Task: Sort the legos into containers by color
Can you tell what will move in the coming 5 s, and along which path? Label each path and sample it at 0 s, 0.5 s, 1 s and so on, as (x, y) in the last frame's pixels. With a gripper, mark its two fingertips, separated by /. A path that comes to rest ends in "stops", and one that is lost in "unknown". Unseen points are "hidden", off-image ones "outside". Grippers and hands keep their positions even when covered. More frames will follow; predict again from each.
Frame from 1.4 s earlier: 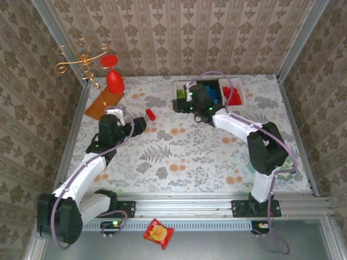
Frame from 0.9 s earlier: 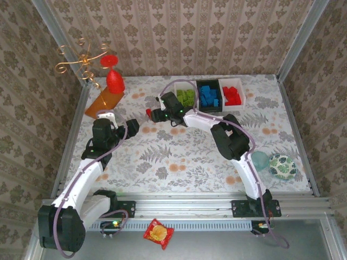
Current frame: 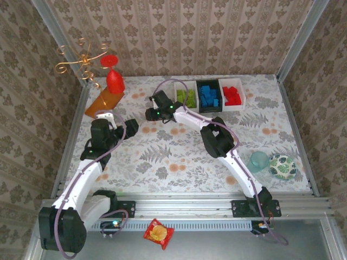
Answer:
robot's left gripper: (118, 126)/(134, 121) (122, 126)/(137, 122) (138, 126)/(152, 125) (139, 125)/(155, 124) (135, 123)/(151, 122) (107, 120)/(126, 116) (96, 119)/(116, 116) (101, 120)/(120, 119) (102, 124)/(121, 123) stops
robot's right gripper: (148, 116)/(154, 116) (159, 117)/(163, 117) (222, 91)/(226, 93) (228, 89)/(233, 92) (226, 87)/(238, 91) (242, 101)/(264, 105) (250, 115)/(271, 120) (239, 118)/(259, 121) (236, 118)/(255, 120) stops

